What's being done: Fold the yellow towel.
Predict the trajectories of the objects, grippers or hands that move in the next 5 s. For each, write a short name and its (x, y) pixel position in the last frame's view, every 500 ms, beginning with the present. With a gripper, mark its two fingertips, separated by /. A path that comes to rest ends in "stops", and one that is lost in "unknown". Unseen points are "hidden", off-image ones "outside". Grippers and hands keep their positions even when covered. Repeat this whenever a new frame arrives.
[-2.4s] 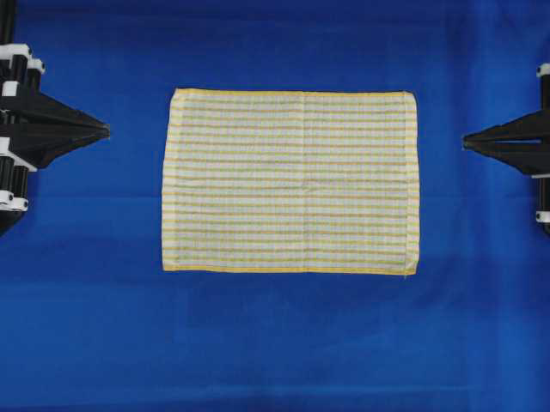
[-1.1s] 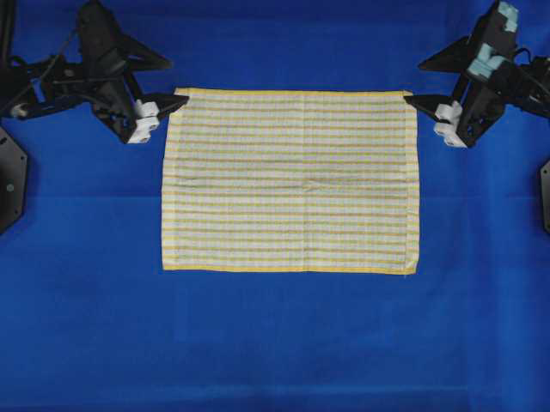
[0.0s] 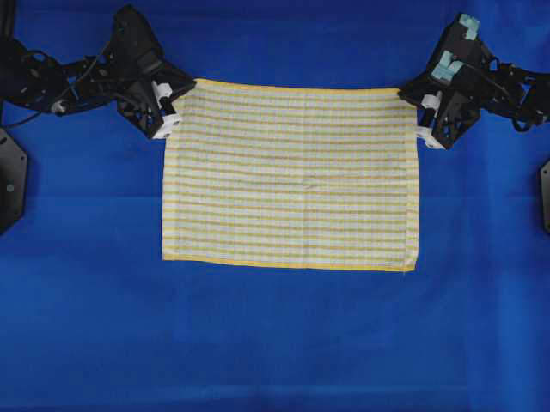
yellow checked towel: (291, 176) (291, 172) (291, 168) (291, 191) (291, 206) (291, 212) (291, 213) (291, 213) (291, 213) (291, 213) (292, 208)
robot's left gripper: (188, 84)/(190, 87) (180, 79)/(182, 82) (181, 81)/(183, 85) (181, 137)/(182, 141) (180, 198)/(180, 202) (180, 219)/(180, 224) (180, 221)/(180, 226) (180, 202)/(182, 246) (181, 154)/(188, 193) (182, 147)/(191, 184) (180, 158)/(184, 176)
robot's right gripper: (401, 94)/(405, 88) (402, 79)/(406, 73) (405, 79)/(410, 73) (413, 128)/(416, 121) (414, 189)/(416, 181) (409, 211)/(411, 203) (402, 222)/(403, 214) (398, 246)/(406, 198) (397, 191)/(413, 150) (400, 187)/(418, 149) (404, 181)/(413, 160)

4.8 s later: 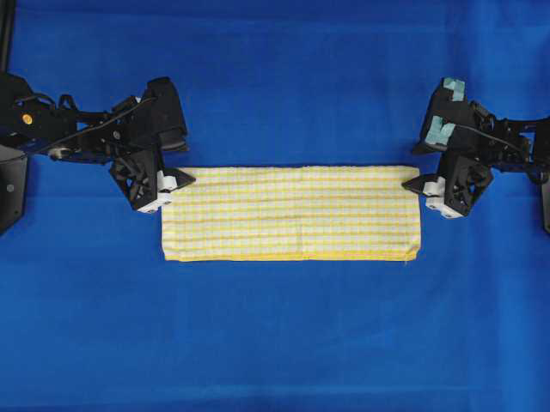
yellow checked towel: (291, 213) (292, 202) (293, 191) (306, 181) (319, 171) (329, 163) (327, 161) (325, 158) (320, 158) (310, 158) (298, 155)
robot's left gripper: (182, 149)/(190, 184) (176, 171)/(177, 175) (177, 158)/(178, 163) (192, 182)/(192, 187) (236, 256)/(235, 261) (333, 284)/(332, 289) (370, 282)/(369, 287) (363, 283)/(363, 288) (325, 275)/(325, 280) (305, 276)/(304, 289) (300, 261)/(297, 305)
robot's right gripper: (399, 187)/(417, 149) (404, 171)/(407, 164) (413, 149)/(416, 141) (413, 134)/(416, 126) (386, 61)/(390, 54) (349, 25)/(353, 17) (344, 19)/(349, 11) (343, 21)/(347, 13) (311, 22)/(315, 14) (297, 21)/(302, 14) (287, 46)/(309, 3)

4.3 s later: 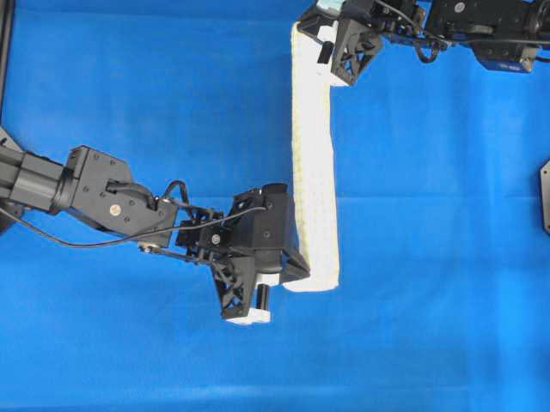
yellow checked towel: (314, 159) (303, 156) (291, 154) (287, 153) (287, 153) (287, 153) (287, 153) (287, 152) (287, 150) (287, 156) (287, 167)
robot's left gripper: (310, 271)/(309, 279) (301, 261)/(297, 305) (281, 240)/(278, 285) (237, 126)/(246, 169) (227, 81)/(243, 128) (229, 34)/(255, 73) (243, 28)/(271, 62) (255, 41)/(259, 46) (256, 41)/(259, 45) (258, 25)/(261, 29) (264, 53)/(267, 58)
robot's right gripper: (297, 23)/(301, 15) (293, 35)/(306, 10) (297, 47)/(319, 6) (341, 59)/(365, 20) (348, 68)/(374, 28) (326, 52)/(355, 20) (311, 55)/(341, 29) (320, 45)/(333, 36) (319, 44)/(325, 40) (320, 35)/(326, 30) (319, 60)/(325, 54)

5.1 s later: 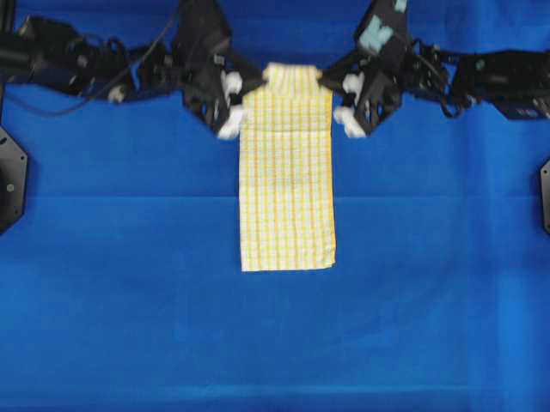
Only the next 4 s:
yellow checked towel: (287, 169) (287, 182) (287, 195) (287, 207) stops
robot's left gripper: (264, 74)/(267, 79) (260, 177)/(261, 183) (257, 219)/(257, 225) (257, 229)/(257, 236) (259, 234)/(260, 241) (261, 218)/(261, 268) (227, 208)/(223, 260) (144, 177)/(128, 236) (97, 160)/(82, 218)
robot's right gripper: (318, 79)/(323, 72) (326, 156)/(330, 148) (325, 195)/(328, 186) (326, 213)/(329, 205) (326, 220)/(329, 212) (317, 259)/(326, 212) (344, 251)/(347, 202) (444, 215)/(438, 157) (482, 214)/(476, 158)

